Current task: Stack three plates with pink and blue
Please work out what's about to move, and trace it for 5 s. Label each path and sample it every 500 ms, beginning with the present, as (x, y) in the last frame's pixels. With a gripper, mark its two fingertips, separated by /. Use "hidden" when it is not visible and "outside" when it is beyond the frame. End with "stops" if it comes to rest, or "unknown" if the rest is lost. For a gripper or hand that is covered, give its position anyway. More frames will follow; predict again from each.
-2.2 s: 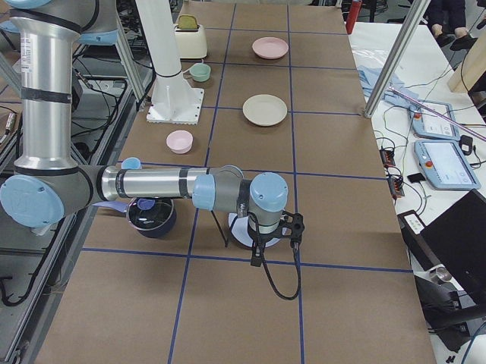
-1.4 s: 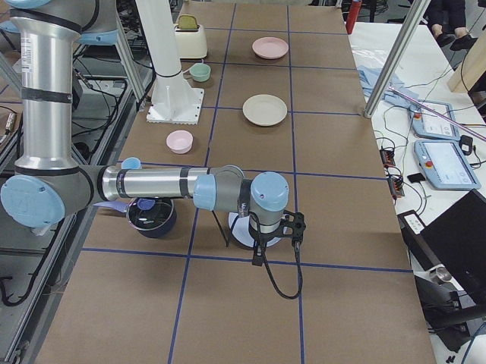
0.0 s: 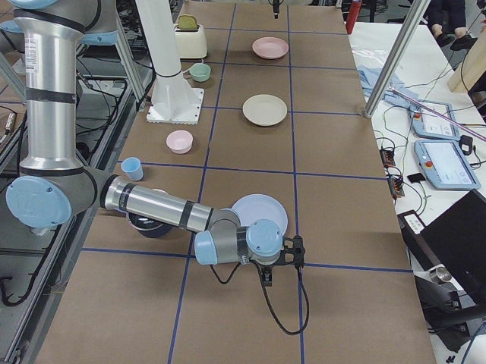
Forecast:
pink plate: (270, 48) (268, 48) (265, 49) (266, 48) (271, 47) (275, 45) (278, 46) (282, 49) (284, 50) (284, 53) (281, 67)
robot's left gripper: (275, 18)/(274, 23) (266, 36)/(266, 40) (264, 43)/(264, 44) (262, 42)/(262, 43) (262, 40)/(262, 40) (267, 38)/(268, 38) (276, 42)/(276, 42) (277, 43)/(278, 43) (278, 44)/(278, 43) (278, 45)/(278, 45) (277, 56)/(278, 56)
robot's right gripper: (268, 248)/(268, 276) (269, 243)/(267, 270) (270, 241)/(269, 267) (270, 239)/(270, 265) (271, 237)/(271, 263) (271, 232)/(273, 256) (270, 223)/(271, 244) (263, 223)/(264, 244) (260, 225)/(261, 247) (261, 234)/(261, 245) (261, 239)/(261, 241)

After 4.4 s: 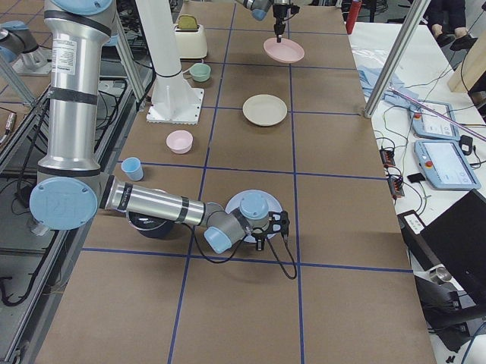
pink plate: (284, 50) (282, 64) (280, 78) (275, 91) (270, 100) (267, 106) (265, 109) (265, 109) hidden hidden (265, 109)
light blue plate: (254, 216) (261, 210) (267, 203) (274, 193) (281, 179) (287, 165) (288, 145) (281, 121) (273, 106) (268, 104) (265, 103)
robot's left gripper: (278, 44)/(278, 44) (278, 53)/(278, 53) (274, 68)/(275, 68) (267, 84)/(268, 84) (260, 92)/(261, 92) (258, 90)/(260, 91) (264, 69)/(268, 69) (274, 47)/(274, 50) (280, 35)/(278, 40) stops
robot's right gripper: (261, 231)/(261, 246) (261, 240)/(261, 242) (265, 232)/(265, 233) (273, 220)/(273, 222) (278, 209)/(278, 211) (282, 198)/(282, 199) (288, 170)/(288, 171) (279, 135)/(278, 136) (266, 117)/(266, 118) (260, 114)/(260, 115) (263, 114)/(263, 118)

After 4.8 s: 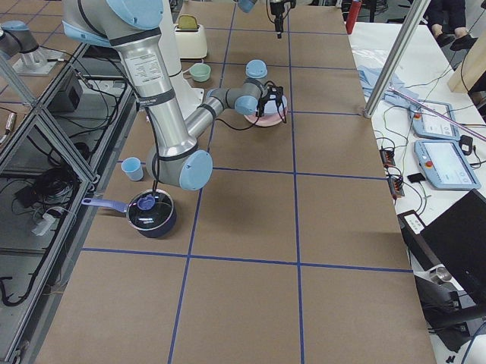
robot's left gripper: (281, 34)/(279, 39) (282, 33)/(280, 38) (287, 21)/(284, 28) (292, 0)/(288, 9) outside outside outside outside stops
robot's right gripper: (262, 115)/(261, 115) (267, 111)/(265, 122) (278, 122)/(278, 139) (280, 165)/(289, 182) (268, 197)/(279, 217) (259, 208)/(268, 230) (256, 221)/(263, 245) (255, 227)/(259, 253) (256, 227)/(257, 254) (264, 227)/(263, 254) (265, 228)/(264, 256)

